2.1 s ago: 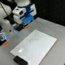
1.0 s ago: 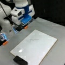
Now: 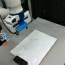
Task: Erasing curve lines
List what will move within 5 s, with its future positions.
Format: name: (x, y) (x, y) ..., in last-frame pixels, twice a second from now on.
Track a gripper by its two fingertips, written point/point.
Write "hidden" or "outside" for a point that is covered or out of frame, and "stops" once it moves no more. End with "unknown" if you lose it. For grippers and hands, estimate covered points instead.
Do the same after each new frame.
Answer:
gripper: (19, 35)/(26, 29) (16, 41)/(24, 35) (12, 48)/(20, 40) (10, 54)/(19, 46) (11, 57)/(19, 49) (12, 60)/(19, 52) (13, 62)/(20, 53) (15, 62)/(21, 54) (16, 64)/(23, 55) (16, 64)/(23, 56) outside/(23, 57)

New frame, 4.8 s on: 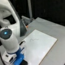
black whiteboard eraser: (21, 61) (21, 61) (21, 61) (21, 61) (21, 61) (21, 61) (21, 61) (21, 61) (21, 61) (21, 60) (21, 59)
gripper: outside/(23, 57) outside/(23, 57) outside/(23, 57) outside/(24, 57) outside/(24, 57) outside/(24, 58) outside/(24, 58) outside/(24, 59) (20, 64)/(24, 60) (19, 63)/(23, 59) (19, 62)/(23, 58)

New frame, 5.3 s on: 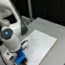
black whiteboard eraser: (21, 58) (22, 54) (23, 50) (24, 46) (25, 44) (26, 42) (27, 41) (27, 40) (27, 40) (28, 40) (29, 41)
gripper: (19, 60)/(23, 56) (20, 57)/(25, 53) (22, 52)/(26, 48) (22, 47)/(27, 44) (23, 45)/(28, 42) (25, 43)/(29, 40) (26, 42)/(30, 39) (26, 41)/(30, 39) (26, 40)/(30, 38) (27, 41)/(31, 39) (27, 42)/(32, 40)

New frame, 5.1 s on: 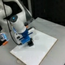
black whiteboard eraser: (29, 41) (29, 42) (30, 42) (31, 42) (33, 41) (35, 40) (37, 40) (40, 40) (41, 39) (41, 39) (33, 39)
gripper: (27, 42)/(32, 40) (28, 42)/(32, 40) (29, 43)/(33, 41) (30, 43)/(34, 40) (32, 42)/(36, 39) (34, 41)/(38, 39) (35, 41)/(39, 39) (38, 41)/(42, 38) (39, 40)/(43, 38) (39, 40)/(43, 38) (33, 40)/(37, 37)

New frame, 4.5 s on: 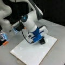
black whiteboard eraser: (41, 39) (33, 39) (30, 39) (27, 39) (25, 40) (22, 44) (18, 50) (15, 54) (15, 57) (17, 58) (19, 58)
gripper: (39, 40)/(43, 38) (33, 40)/(37, 37) (29, 39)/(33, 37) (26, 40)/(30, 38) (23, 41)/(28, 38) (20, 46)/(25, 43) (16, 52)/(21, 48) (13, 55)/(18, 51) (13, 59)/(18, 55) (15, 60)/(19, 55) (17, 60)/(21, 55)

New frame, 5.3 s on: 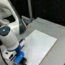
gripper: (18, 61)/(22, 56) (18, 63)/(23, 58) (18, 63)/(22, 58) (18, 62)/(22, 57) (18, 62)/(22, 57) (18, 63)/(22, 58) (17, 64)/(24, 56) (15, 61)/(23, 53) (17, 55)/(25, 48) (24, 47)/(32, 42) (27, 45)/(35, 40)

